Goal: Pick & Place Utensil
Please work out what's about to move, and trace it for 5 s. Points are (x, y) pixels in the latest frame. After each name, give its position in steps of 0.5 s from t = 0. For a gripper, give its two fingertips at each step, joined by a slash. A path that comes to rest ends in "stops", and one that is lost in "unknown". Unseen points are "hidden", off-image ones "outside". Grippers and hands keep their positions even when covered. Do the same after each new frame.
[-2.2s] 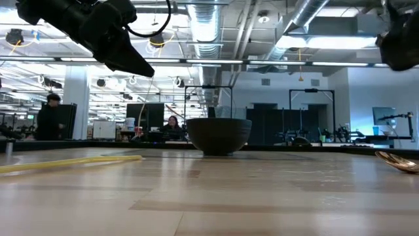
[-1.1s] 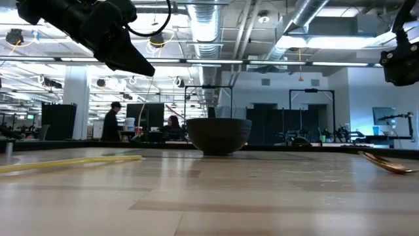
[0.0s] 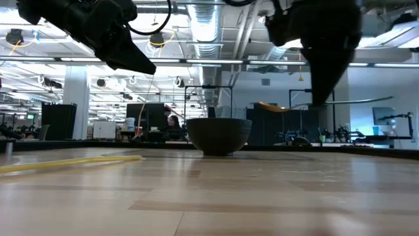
gold spoon with green handle: (323, 105) (290, 105) (256, 104) (242, 108) (240, 114) (239, 119) (239, 121) (237, 125) stops
robot's left gripper: (155, 71)/(155, 69) (155, 71)/(155, 69) (155, 71)/(155, 69) (155, 71)/(155, 69) (155, 79)/(155, 77) (154, 106)/(155, 107) (164, 119)/(167, 119) (166, 118)/(169, 118) (167, 117)/(170, 117) (167, 116)/(170, 116) (171, 85)/(173, 82)
robot's right gripper: (318, 106)/(318, 106) (276, 104)/(276, 104) (246, 106)/(247, 107) (236, 115)/(237, 115) (234, 118)/(234, 118) (234, 120)/(235, 121) (234, 120)/(235, 121) (231, 119)/(233, 120) (228, 118)/(231, 119) (225, 114)/(230, 118) (226, 74)/(231, 82)

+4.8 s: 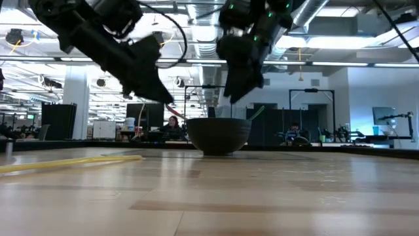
robot's left gripper: (171, 103)/(173, 101) (170, 64)/(171, 61) (165, 41)/(166, 36) (146, 13)/(142, 3) (146, 13)/(144, 2) (152, 5)/outside (109, 42)/(107, 36) outside outside outside outside
robot's right gripper: (226, 98)/(231, 104) (231, 40)/(234, 51) (235, 23)/(236, 38) outside/(243, 12) outside/(256, 12) outside/(239, 2) (220, 12)/(218, 24) (203, 34)/(204, 43) (207, 39)/(208, 47) stops

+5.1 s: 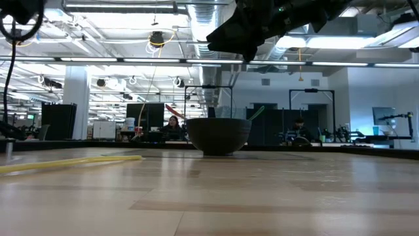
yellow cup: hidden hidden hidden (110, 85) (139, 109) (147, 120) (143, 127) (144, 128) (148, 129) (158, 130) (158, 130)
robot's left gripper: outside outside outside (109, 57)/(109, 57) (135, 93)/(135, 93) (141, 108)/(141, 108) (138, 117)/(138, 117) (139, 120)/(139, 121) (151, 114)/(151, 115) (154, 111)/(155, 112) (164, 102)/(165, 104)

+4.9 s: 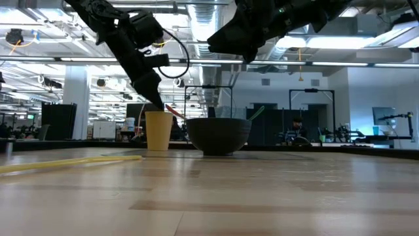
yellow straw: (65, 162) (65, 162) (65, 162) (65, 162) (65, 162) (66, 162) (68, 148) (72, 112) (94, 83) (137, 60) (162, 50)
robot's left gripper: (161, 106)/(162, 107) (169, 80)/(171, 80) (130, 99)/(130, 95) (112, 145)/(112, 145) (121, 141)/(125, 139) (118, 157)/(122, 156) (121, 161)/(123, 161) (145, 103)/(145, 103) (152, 45)/(152, 45) (173, 25)/(173, 25) (182, 17)/(182, 17)
robot's right gripper: (208, 42)/(209, 48) (209, 41)/(210, 51) (209, 42)/(210, 52) (209, 42)/(210, 52) (209, 42)/(210, 52) (209, 42)/(210, 52) (209, 42)/(210, 52) (209, 42)/(210, 52) (209, 42)/(210, 52) (209, 42)/(210, 53) (211, 47)/(212, 58)

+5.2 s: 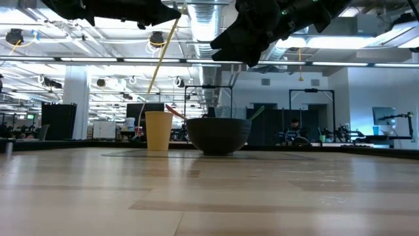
yellow straw: (165, 49) (172, 79) (173, 102) (174, 107) stops
robot's left gripper: (180, 16)/(180, 16) (187, 43)/(187, 43) (193, 74)/(193, 74) (191, 84)/(191, 84) (190, 86)/(192, 85) (190, 46)/(192, 44) (160, 23)/(160, 23) (121, 16)/(121, 16) (114, 25)/(114, 25) (114, 35)/(114, 34) (114, 35)/(114, 34)
robot's right gripper: (211, 47)/(212, 58) (211, 47)/(212, 58) (211, 47)/(212, 58) (211, 47)/(212, 58) (211, 48)/(212, 59) (211, 48)/(212, 59) (213, 54)/(213, 57) (231, 32)/(231, 32) (270, 20)/(270, 20) (294, 27)/(294, 27) (309, 39)/(309, 39)

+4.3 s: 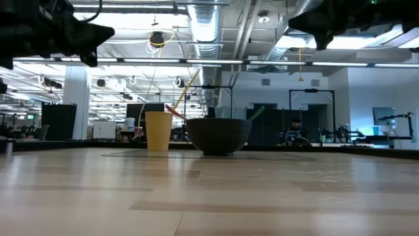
robot's left gripper: (114, 32)/(114, 32) (114, 35)/(114, 34) (114, 35)/(114, 34) (114, 35)/(114, 34) (114, 35)/(114, 34) (115, 36)/(115, 36) (120, 51)/(119, 50) (123, 72)/(122, 71) (123, 85)/(122, 84) (123, 87)/(122, 87) (125, 63)/(124, 63)
robot's right gripper: (288, 22)/(288, 22) (305, 35)/(305, 35) (315, 45)/(315, 45) (316, 54)/(316, 54) (319, 57)/(319, 57) (326, 58)/(326, 58) stops

